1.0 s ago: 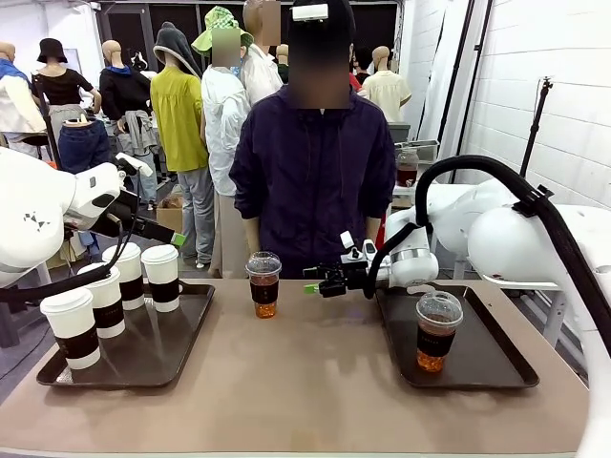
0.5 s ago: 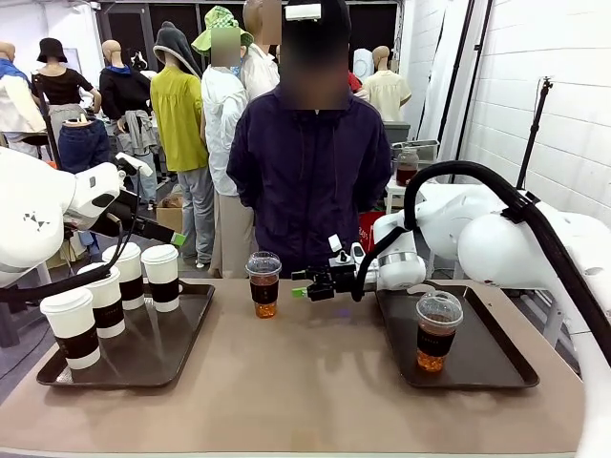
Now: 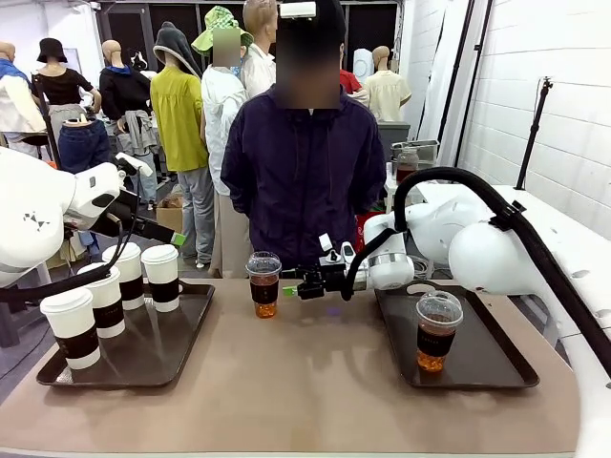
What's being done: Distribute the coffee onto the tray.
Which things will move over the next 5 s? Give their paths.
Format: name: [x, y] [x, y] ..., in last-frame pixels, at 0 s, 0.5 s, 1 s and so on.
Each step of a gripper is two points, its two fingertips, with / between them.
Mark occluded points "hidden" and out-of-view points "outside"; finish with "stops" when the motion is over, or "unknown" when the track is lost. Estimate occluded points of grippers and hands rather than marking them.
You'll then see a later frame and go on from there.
clear plastic cup of iced coffee: [264, 284] [264, 284] [264, 284] [264, 284] [263, 285] [261, 281] [266, 262] [285, 246] [324, 243] [341, 246] [359, 249]
robot's right gripper: [283, 277]/[283, 292] [277, 278]/[278, 292] [272, 281]/[273, 294] [265, 284]/[266, 297] [261, 285]/[263, 298] [258, 287]/[258, 295] [259, 275]/[260, 282] [279, 247]/[280, 253] [320, 246]/[322, 252] [339, 250]/[340, 255] [343, 253]/[344, 258]

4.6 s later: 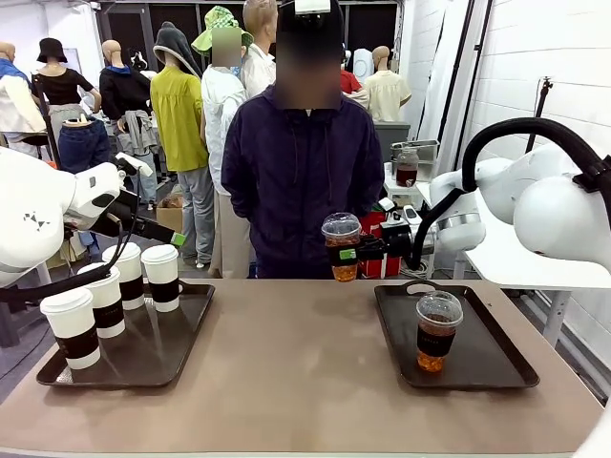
clear plastic cup of iced coffee: [343, 247] [363, 249] [384, 251] [399, 257] [407, 266] [409, 275] [411, 283] [411, 287] stops
robot's right gripper: [339, 251]/[341, 256] [347, 254]/[348, 259] [379, 255]/[379, 260] [400, 261]/[400, 266] [403, 269]/[403, 276] [403, 278]/[404, 285] [405, 286]/[406, 293] [406, 289]/[407, 297] [410, 287]/[411, 299] [422, 286]/[423, 298] [436, 290]/[436, 301]

